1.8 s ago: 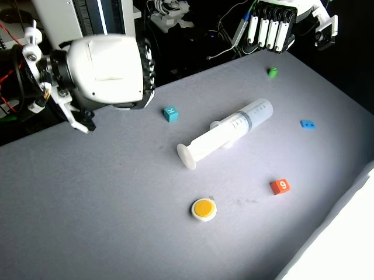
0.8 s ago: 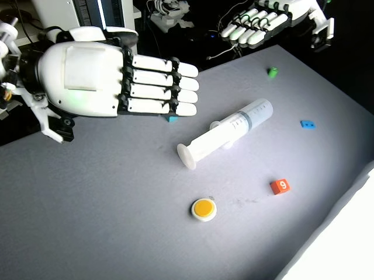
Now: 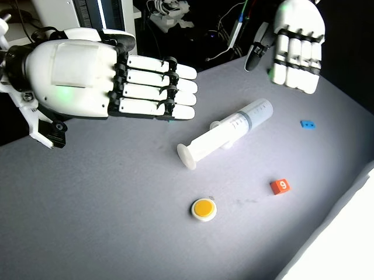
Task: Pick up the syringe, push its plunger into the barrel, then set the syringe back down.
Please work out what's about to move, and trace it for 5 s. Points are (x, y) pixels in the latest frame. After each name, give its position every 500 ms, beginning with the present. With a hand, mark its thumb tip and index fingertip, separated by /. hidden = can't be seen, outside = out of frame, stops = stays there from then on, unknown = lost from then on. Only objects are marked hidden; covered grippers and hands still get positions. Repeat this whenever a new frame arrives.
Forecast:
large translucent plastic syringe: (227, 132) (227, 132) (227, 132) (227, 132) (227, 132) (228, 132) (228, 131) (222, 122) (224, 117) (227, 113) (231, 108)
left robot hand: (135, 42)/(196, 74) (133, 55)/(190, 99) (132, 59)/(187, 106) (133, 63)/(187, 110) (135, 63)/(187, 111) (135, 63)/(188, 112) (137, 63)/(190, 113) (143, 65)/(194, 117) (148, 64)/(197, 125) (154, 62)/(200, 132) (159, 60)/(203, 140)
right robot hand: (248, 70)/(278, 83) (236, 78)/(274, 110) (223, 86)/(258, 124) (219, 96)/(249, 135) (222, 104)/(247, 139) (226, 110)/(246, 142) (228, 114)/(244, 143) (220, 103)/(235, 132) (220, 98)/(237, 127) (224, 93)/(242, 124) (227, 88)/(246, 120)

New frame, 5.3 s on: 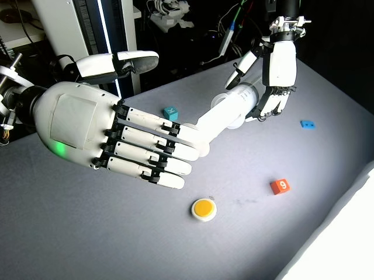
large translucent plastic syringe: (231, 108) (230, 108) (228, 107) (231, 106) (235, 103) (241, 99) (246, 94) (250, 93) (248, 96) (242, 100) (239, 111)
left robot hand: (158, 60)/(203, 139) (160, 55)/(203, 139) (168, 41)/(202, 138) (183, 47)/(207, 136) (196, 47)/(215, 132) (205, 38)/(224, 118) (214, 29)/(233, 104) (220, 23)/(239, 94) (215, 14)/(241, 90) (203, 7)/(242, 86) (181, 38)/(221, 108)
right robot hand: (227, 88)/(246, 120) (226, 88)/(245, 120) (224, 87)/(243, 120) (225, 86)/(245, 118) (228, 85)/(247, 117) (230, 85)/(248, 116) (232, 85)/(249, 114) (233, 84)/(249, 113) (232, 82)/(247, 116) (227, 80)/(240, 120) (225, 98)/(238, 129)

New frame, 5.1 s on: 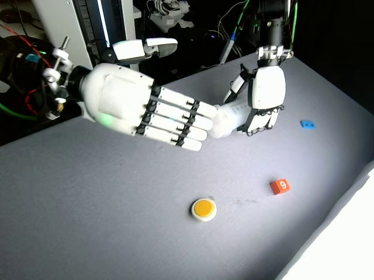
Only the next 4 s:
large translucent plastic syringe: (238, 113) (242, 118) (243, 123) (244, 128) stops
left robot hand: (177, 44)/(217, 113) (176, 43)/(217, 107) (176, 41)/(216, 104) (175, 39)/(215, 101) (174, 42)/(193, 94) (174, 56)/(171, 89) (174, 73)/(173, 90) stops
right robot hand: (225, 102)/(238, 131) (231, 108)/(245, 135) (225, 100)/(252, 137) (218, 92)/(259, 138) (214, 69)/(250, 101) (220, 52)/(238, 58) (231, 51)/(237, 46) (229, 44)/(233, 38) (226, 43)/(230, 36)

